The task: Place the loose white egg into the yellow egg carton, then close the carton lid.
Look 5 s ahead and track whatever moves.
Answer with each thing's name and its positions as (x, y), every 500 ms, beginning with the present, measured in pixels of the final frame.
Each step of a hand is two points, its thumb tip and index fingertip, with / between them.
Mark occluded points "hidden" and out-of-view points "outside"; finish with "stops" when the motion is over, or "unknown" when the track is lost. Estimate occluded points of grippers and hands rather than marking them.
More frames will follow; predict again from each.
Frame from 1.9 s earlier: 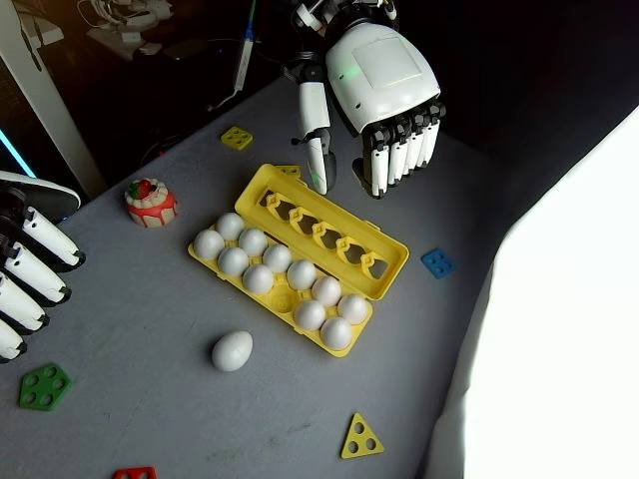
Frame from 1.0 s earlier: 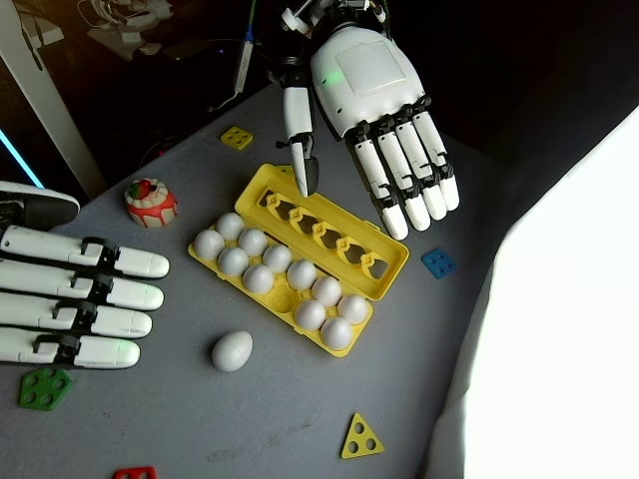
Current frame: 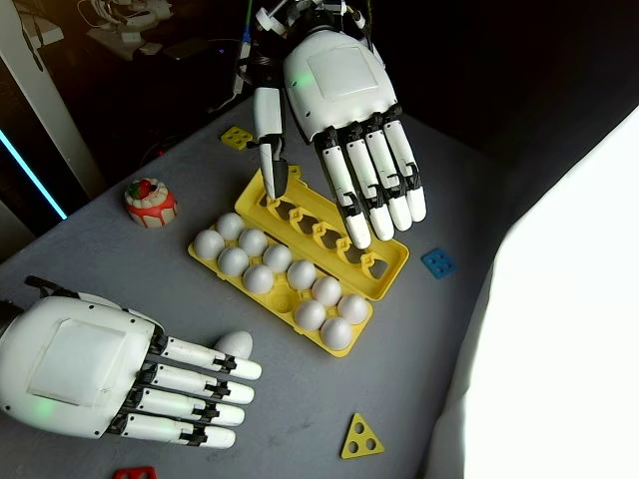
white egg: (232, 351) (232, 351) (232, 351) (232, 351) (232, 351) (232, 351) (232, 351) (236, 340) (251, 312) (265, 282) (276, 272)
left robot hand: (165, 332)/(262, 371) (188, 320)/(277, 364) (200, 332)/(269, 374) (214, 336)/(275, 370) (220, 330)/(280, 364) (220, 336)/(276, 371) (224, 334)/(273, 366) (227, 325)/(273, 359) (239, 300)/(289, 327) (254, 270)/(302, 297) (265, 260)/(312, 287)
right robot hand: (275, 199)/(363, 247) (257, 201)/(343, 252) (279, 201)/(367, 245) (305, 197)/(395, 233) (312, 201)/(393, 233) (299, 204)/(373, 236) (289, 201)/(363, 235) (283, 202)/(358, 237) (284, 202)/(360, 237) (298, 198)/(375, 232) (299, 198)/(376, 232)

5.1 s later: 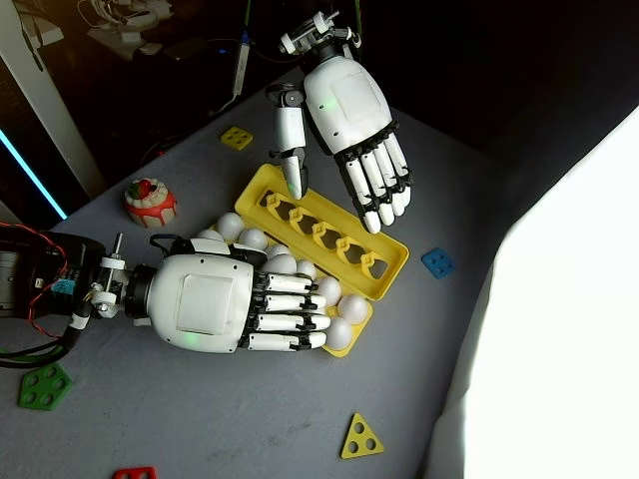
white egg: (278, 271) (284, 276) (283, 283) (283, 290) (283, 296) (283, 296) (283, 296) (283, 296) (283, 296) (283, 296) (276, 304)
left robot hand: (268, 259)/(313, 286) (274, 263)/(319, 291) (270, 267)/(325, 307) (267, 270)/(331, 323) (264, 273)/(336, 339) (158, 280)/(244, 340) (69, 311)/(154, 378) (27, 334)/(108, 415) (38, 325)/(119, 400) (42, 321)/(123, 396) (43, 320)/(124, 395)
right robot hand: (299, 199)/(375, 233) (297, 199)/(374, 234) (308, 198)/(384, 230) (319, 198)/(394, 226) (330, 198)/(404, 222) (348, 198)/(394, 217) (352, 202)/(383, 216) (347, 205)/(373, 215) (339, 207)/(363, 218) (329, 212)/(350, 217) (330, 216)/(356, 228)

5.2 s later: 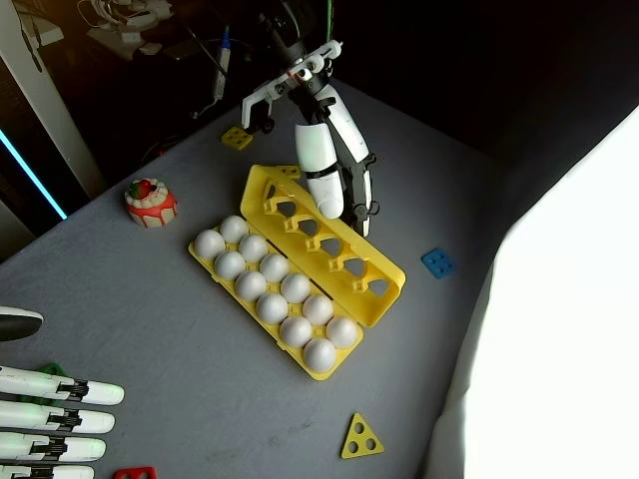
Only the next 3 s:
yellow egg carton: (298, 271) (282, 285) (279, 290) stops
left robot hand: (43, 319)/(125, 394) (44, 319)/(125, 393) (44, 319)/(125, 394) (45, 320)/(125, 394) (44, 319)/(104, 394) (45, 317)/(61, 386) (47, 317)/(38, 379)
right robot hand: (332, 218)/(363, 237) (233, 226)/(286, 259) (208, 233)/(263, 264) (194, 238)/(253, 272) (213, 237)/(276, 275) (263, 214)/(311, 228) (310, 186)/(334, 160)

